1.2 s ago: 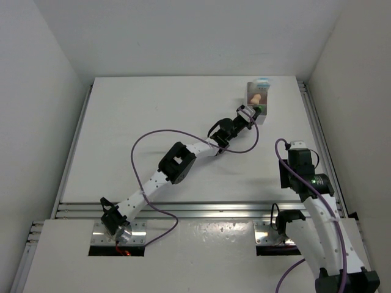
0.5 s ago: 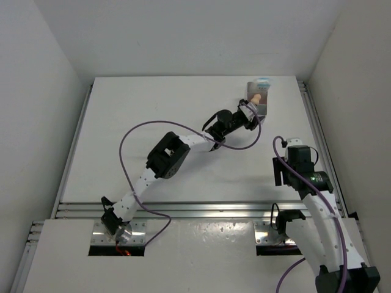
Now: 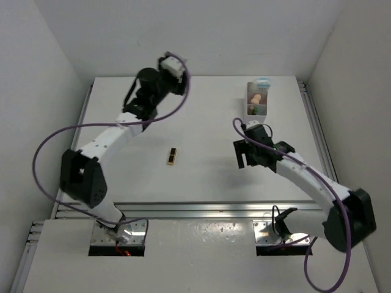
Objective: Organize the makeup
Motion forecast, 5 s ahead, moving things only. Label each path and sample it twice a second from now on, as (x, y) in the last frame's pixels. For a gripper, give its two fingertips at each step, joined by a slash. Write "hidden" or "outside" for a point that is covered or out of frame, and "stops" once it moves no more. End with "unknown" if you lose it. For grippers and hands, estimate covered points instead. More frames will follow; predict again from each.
black and gold lipstick: (172, 156) (172, 156) (172, 156) (176, 157) (194, 148) (246, 109) (263, 105) (262, 107) (263, 108) stops
robot's left gripper: (177, 68)/(190, 77) (107, 111)/(128, 112) (105, 121)/(125, 120) (105, 121)/(125, 119) (108, 122)/(128, 121) (124, 125)/(142, 128) (131, 116)/(149, 120) stops
robot's right gripper: (241, 161)/(259, 156) (172, 140)/(189, 137) (166, 151)/(180, 149) (174, 152)/(178, 152) (189, 143)/(192, 142) (245, 97)/(249, 96) (263, 101)/(266, 100) (261, 100)/(264, 100) (262, 104)/(266, 103) (258, 105)/(267, 104) (258, 107)/(276, 106)

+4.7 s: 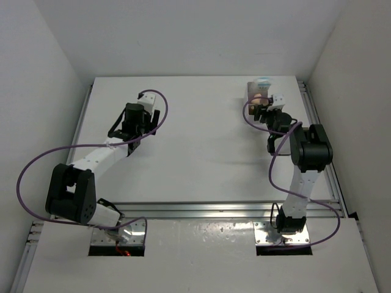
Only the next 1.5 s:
robot's left gripper: (134, 117)/(151, 122) (132, 116)/(150, 121) (136, 129)/(154, 134) (138, 137)/(155, 142)
robot's right gripper: (256, 106)/(268, 104) (263, 119)/(284, 120) (280, 166)/(301, 172) (281, 172)/(301, 182)

